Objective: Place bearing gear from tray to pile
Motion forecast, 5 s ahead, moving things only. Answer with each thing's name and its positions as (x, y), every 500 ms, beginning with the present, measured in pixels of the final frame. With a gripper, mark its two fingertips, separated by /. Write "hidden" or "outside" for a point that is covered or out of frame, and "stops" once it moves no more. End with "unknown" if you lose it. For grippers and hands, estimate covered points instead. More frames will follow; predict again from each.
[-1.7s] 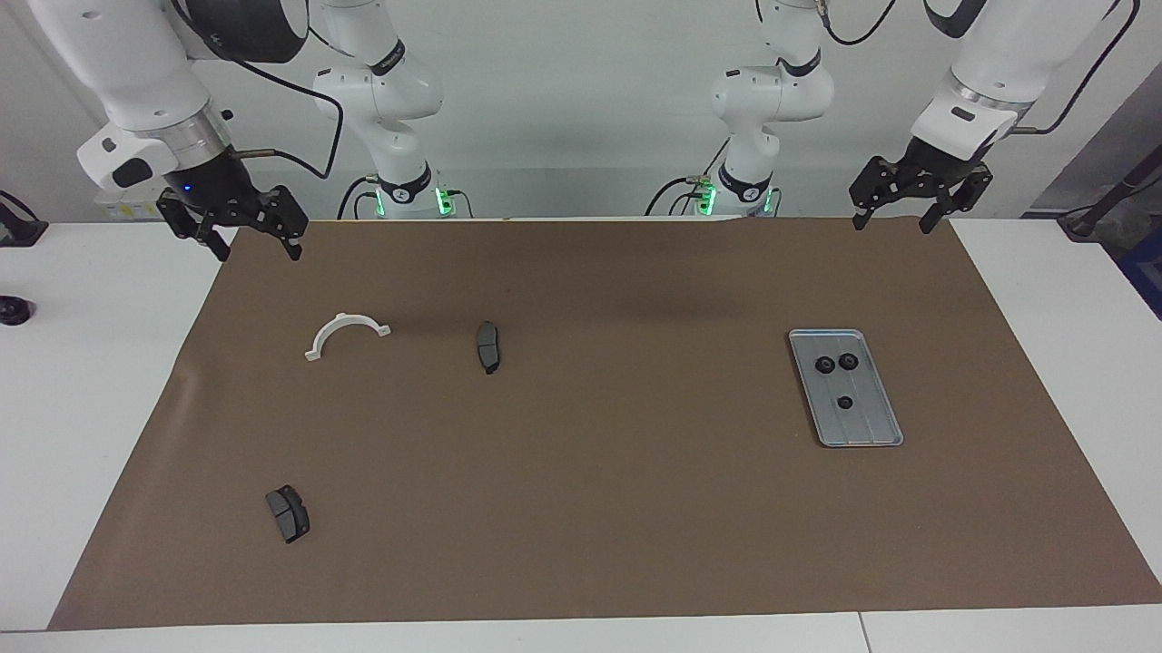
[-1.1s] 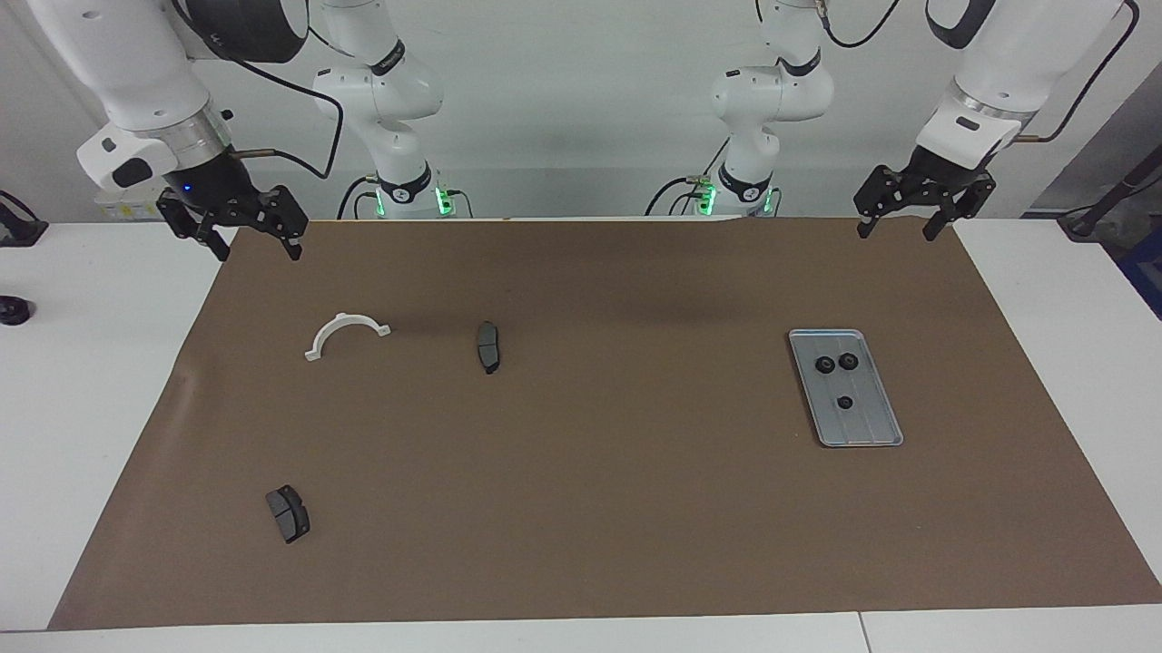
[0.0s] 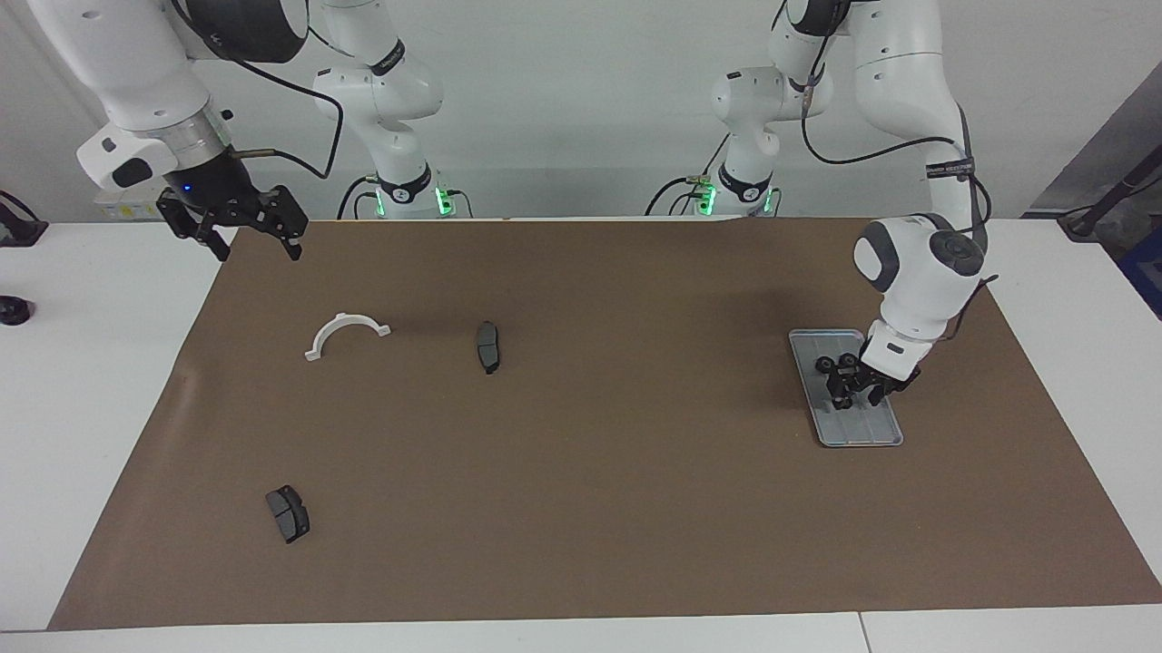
small black bearing gear: (844, 403) (844, 403) (837, 389) (828, 375) (697, 383) (617, 403) (605, 415) stops
robot's left gripper: (840, 407)/(876, 403) (841, 409)/(862, 407) (846, 410)/(858, 409) (835, 380)/(847, 377) (694, 388)/(703, 382) (616, 411)/(622, 404) (606, 426)/(625, 405) (705, 393)/(736, 361) (841, 372)/(866, 336) (846, 377)/(854, 344) (828, 379)/(833, 353)

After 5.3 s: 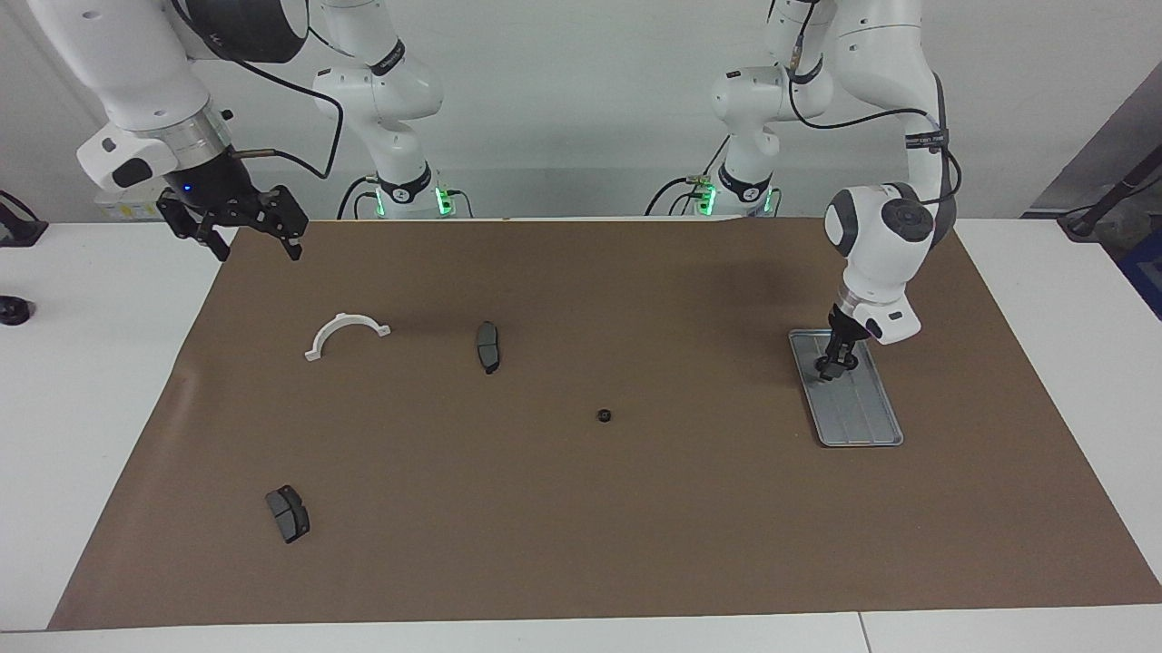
large black bearing gear: (824, 365) (824, 365) (828, 361) (719, 367) (612, 376) (593, 378) stops
robot's left gripper: (828, 380)/(832, 356) (828, 376)/(830, 363) (833, 369)/(839, 356) (716, 376)/(727, 365) (604, 384)/(615, 375) (593, 390)/(611, 370) (725, 373)/(744, 337) (858, 373)/(880, 341) (860, 374)/(872, 347) (848, 375)/(857, 355) (852, 372)/(857, 360)
robot's right gripper: (226, 256)/(293, 255) (226, 256)/(293, 255) (226, 256)/(293, 255) (226, 256)/(293, 255) (226, 256)/(293, 255) (226, 256)/(293, 255) (226, 256)/(293, 255) (246, 252)/(313, 249) (328, 266)/(396, 259) (474, 342)/(535, 337) (561, 392)/(613, 393)

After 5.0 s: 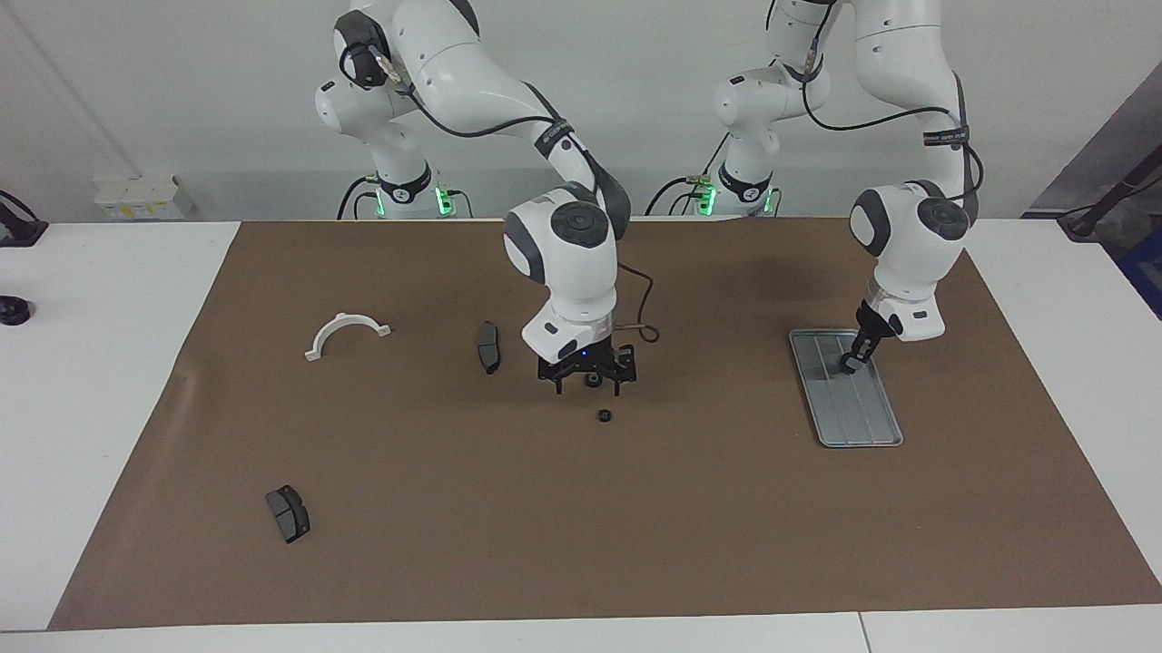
large black bearing gear: (594, 379) (594, 379) (594, 379) (594, 379) (584, 383) (484, 417) (367, 438) (359, 446) stops
large black bearing gear: (848, 361) (885, 348) (847, 351) (800, 368) (770, 376) (697, 365) (607, 358) (601, 375) stops
robot's left gripper: (852, 371)/(857, 360) (888, 356)/(896, 343) (848, 358)/(858, 345) (795, 379)/(806, 369) (776, 385)/(787, 375) (701, 372)/(713, 363) (602, 371)/(614, 362) (594, 385)/(605, 374) (644, 378)/(671, 350) (745, 357)/(789, 339) (817, 320)/(874, 318)
robot's right gripper: (562, 392)/(614, 394) (574, 389)/(620, 394) (571, 383)/(604, 388) (579, 376)/(606, 380) (583, 377)/(600, 380) (471, 417)/(491, 418) (352, 435)/(373, 434) (331, 438)/(373, 437) (439, 420)/(493, 418) (552, 396)/(599, 393) (578, 381)/(614, 381)

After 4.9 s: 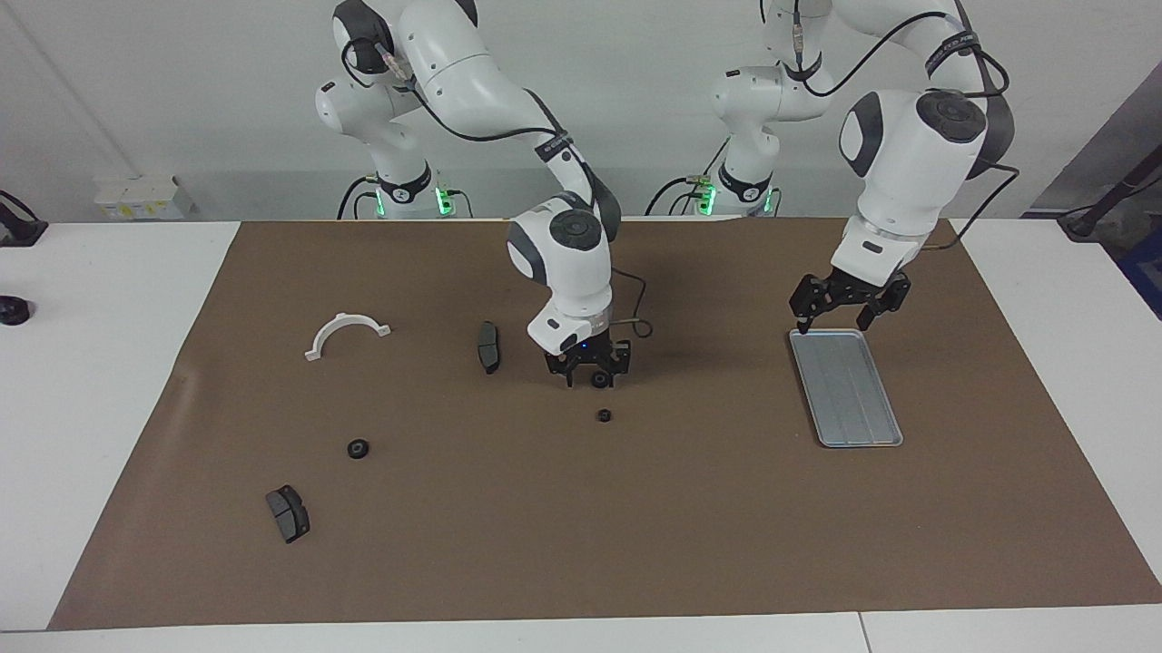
large black bearing gear: (599, 379) (599, 379) (596, 380) (542, 409) (420, 447) (350, 460) (319, 461) stops
robot's left gripper: (804, 332)/(859, 327) (861, 288)/(922, 288) (858, 282)/(919, 282) (864, 254)/(925, 258) (870, 246)/(933, 250) stops
robot's right gripper: (571, 386)/(608, 386) (583, 375)/(614, 375) (588, 375)/(604, 376) (556, 399)/(571, 400) (401, 445)/(418, 445) (340, 451)/(357, 451) (298, 450)/(317, 451) (337, 446)/(390, 444) (529, 400)/(577, 393) (585, 410)/(626, 400) (589, 419)/(623, 410)

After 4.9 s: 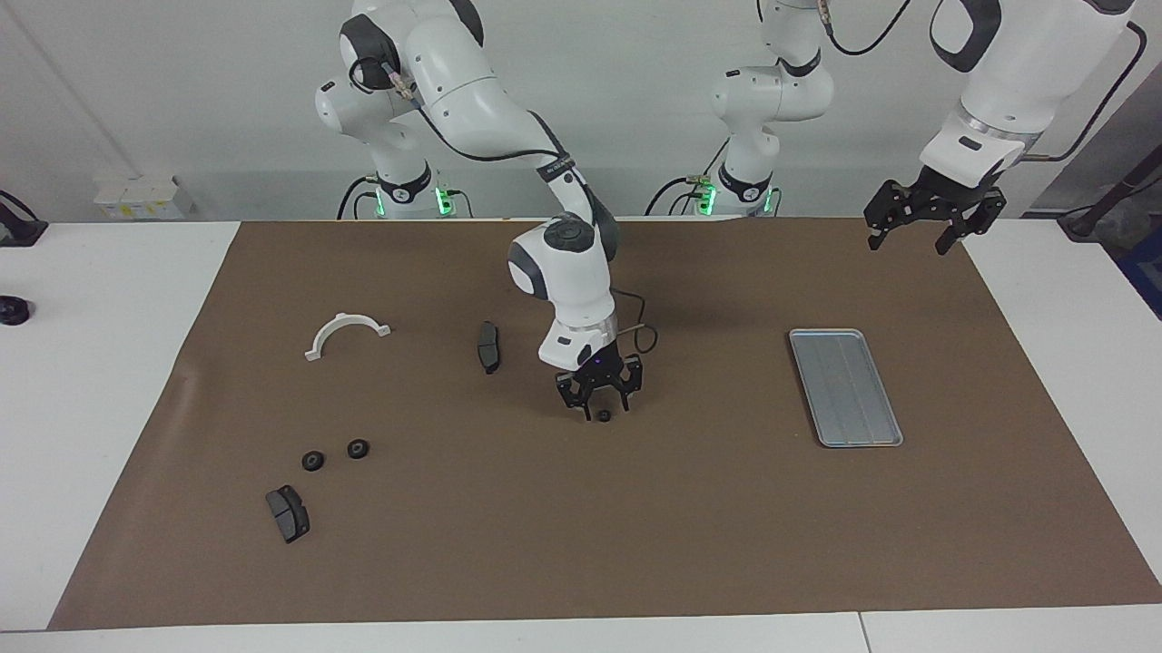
small black bearing gear: (605, 415) (605, 415) (602, 417) (530, 446) (400, 485) (348, 505) stops
robot's right gripper: (588, 418)/(624, 409) (595, 419)/(616, 414) (598, 419)/(610, 416) (518, 453)/(532, 451) (385, 486)/(400, 485) (330, 508)/(347, 507) (298, 497)/(350, 493) (268, 375)/(339, 369) (280, 254)/(351, 251) (257, 257)/(328, 259) (241, 259)/(311, 263)

